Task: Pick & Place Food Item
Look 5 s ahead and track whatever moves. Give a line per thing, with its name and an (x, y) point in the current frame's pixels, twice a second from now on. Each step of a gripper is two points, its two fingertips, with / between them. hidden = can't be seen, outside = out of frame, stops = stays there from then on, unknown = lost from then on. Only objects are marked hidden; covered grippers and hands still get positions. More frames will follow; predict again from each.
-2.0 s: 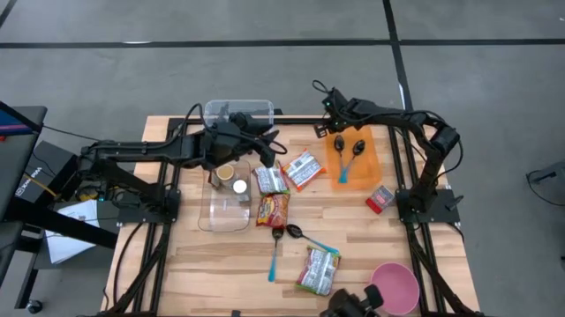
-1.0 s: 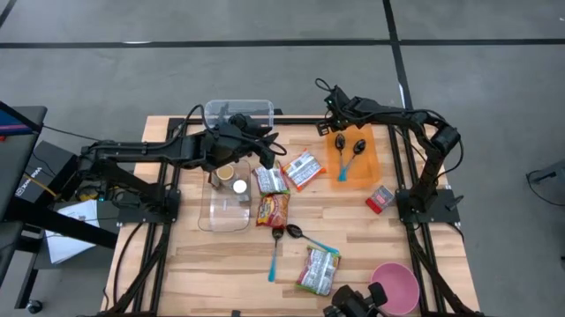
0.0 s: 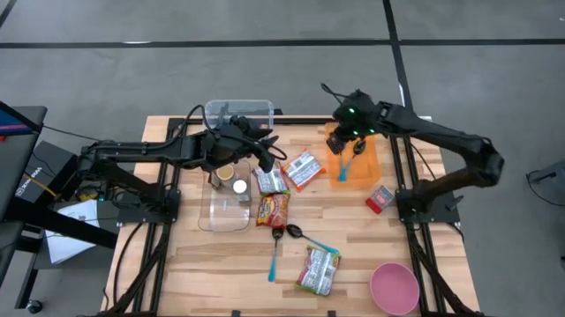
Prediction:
robot's left gripper: (273, 131)/(278, 136) (282, 146)/(284, 153) (284, 148)/(287, 155) (289, 169)/(289, 183) (270, 237)/(269, 255) (258, 296)/(267, 307) (276, 251)/(285, 253) (275, 248)/(284, 249) (274, 252)/(282, 252) (273, 259)/(280, 260) (270, 266)/(277, 267)
robot's right gripper: (330, 134)/(330, 134) (348, 148)/(348, 148) (352, 146)/(352, 146) (355, 146)/(356, 145) (354, 152)/(356, 149) (354, 157)/(355, 154) (354, 158)/(355, 155) stops

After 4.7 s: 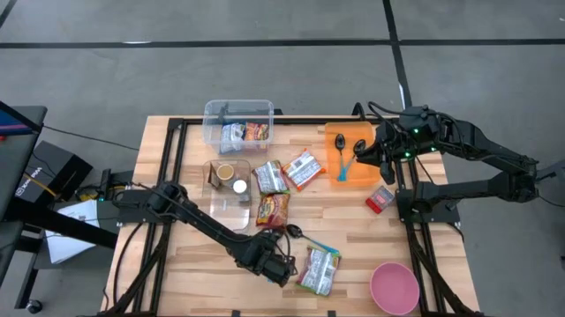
black spoon with blue handle: (275, 254) (275, 255) (275, 255) (279, 264) (282, 271) (288, 266) (302, 241) (317, 192) (329, 157) (332, 153) (332, 154)
robot's left gripper: (270, 263)/(276, 265) (270, 268)/(276, 269) (269, 268)/(275, 269) (273, 274)/(274, 274) (277, 287)/(278, 288) (285, 284)/(286, 284) (295, 269)/(295, 269) (313, 209)/(313, 209) (329, 173)/(329, 173) stops
robot's right gripper: (357, 160)/(357, 157) (358, 162)/(358, 158) (357, 161)/(358, 158) (359, 162)/(359, 159) (360, 162)/(360, 159) (360, 162)/(360, 159) (359, 165)/(359, 162) (356, 167)/(355, 164) (350, 165)/(348, 162) (336, 167)/(333, 163) (347, 162)/(339, 152)

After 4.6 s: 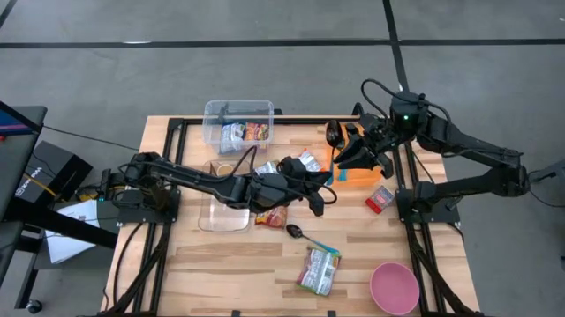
black spoon with blue handle: (332, 153) (332, 154) (333, 155) (333, 156) (333, 156) (339, 147) (347, 137) (348, 133) (348, 137) (348, 146) (347, 150)
robot's left gripper: (331, 173)/(331, 173) (331, 174)/(331, 174) (332, 175)/(332, 175) (332, 175)/(332, 175) (332, 176)/(332, 176) (315, 186)/(320, 192) (282, 168)/(287, 176) (259, 151)/(263, 159) (259, 149)/(262, 157) (258, 145)/(262, 152) (257, 138)/(261, 145)
robot's right gripper: (338, 167)/(334, 162) (345, 163)/(339, 153) (335, 171)/(328, 162) (332, 169)/(328, 163) (330, 166)/(330, 166) (333, 151)/(333, 151) (345, 141)/(345, 141) (345, 137)/(345, 137) (347, 141)/(347, 141) (350, 146)/(350, 146) (346, 145)/(346, 145)

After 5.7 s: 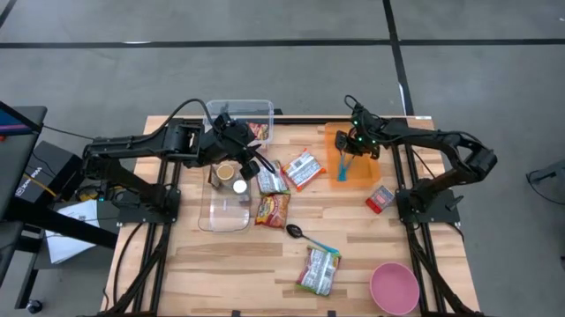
robot's left gripper: (257, 137)/(261, 144) (257, 137)/(261, 144) (257, 137)/(261, 144) (262, 147)/(264, 154) (263, 186)/(262, 194) (262, 187)/(264, 194) (236, 205)/(237, 213) (222, 202)/(223, 210) (216, 213)/(217, 222) (219, 213)/(220, 221) (224, 212)/(226, 220)
robot's right gripper: (344, 151)/(344, 151) (342, 150)/(345, 151) (340, 133)/(344, 134) (334, 148)/(335, 147) (330, 171)/(329, 168) (322, 210)/(321, 206) (312, 235)/(313, 231) (308, 237)/(312, 233) (304, 244)/(308, 240) (308, 239)/(312, 235) (306, 240)/(309, 235)

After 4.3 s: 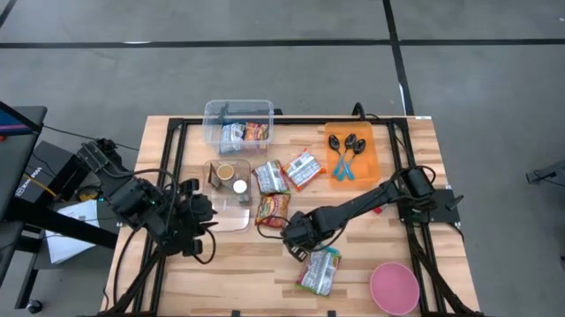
black spoon with blue handle: (312, 240) (312, 240) (312, 240) (312, 240) (313, 240) (314, 240) (316, 228) (318, 213) (328, 189) (342, 159) (351, 156)
robot's left gripper: (217, 214)/(217, 223) (222, 213)/(223, 221) (226, 212)/(227, 221) (226, 212)/(227, 221) (227, 213)/(228, 221) (228, 214)/(229, 222) (228, 214)/(229, 222) (229, 211)/(230, 220) (229, 210)/(230, 218) (231, 213)/(233, 221) (239, 218)/(241, 226)
robot's right gripper: (306, 242)/(310, 238) (307, 241)/(310, 237) (305, 239)/(308, 234) (304, 237)/(307, 233) (305, 241)/(308, 237) (307, 240)/(309, 238) (309, 240)/(309, 240) (308, 214)/(308, 214) (326, 176)/(326, 176) (341, 148)/(341, 148) (345, 139)/(345, 139)

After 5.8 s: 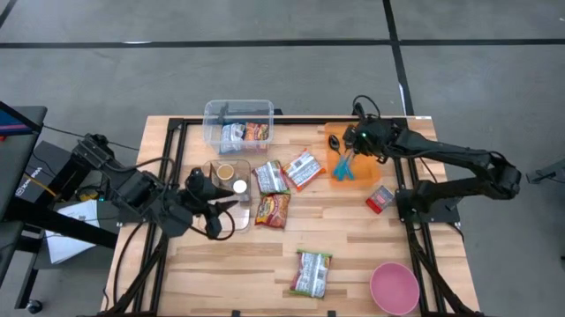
robot's right gripper: (354, 143)/(354, 143) (350, 145)/(350, 145) (348, 144)/(348, 144) (347, 143)/(349, 144) (345, 136)/(347, 137) (340, 155)/(342, 154) (348, 200)/(348, 199) (340, 221)/(340, 220) (328, 270)/(326, 267) (317, 279)/(316, 276) (318, 279)/(314, 273)

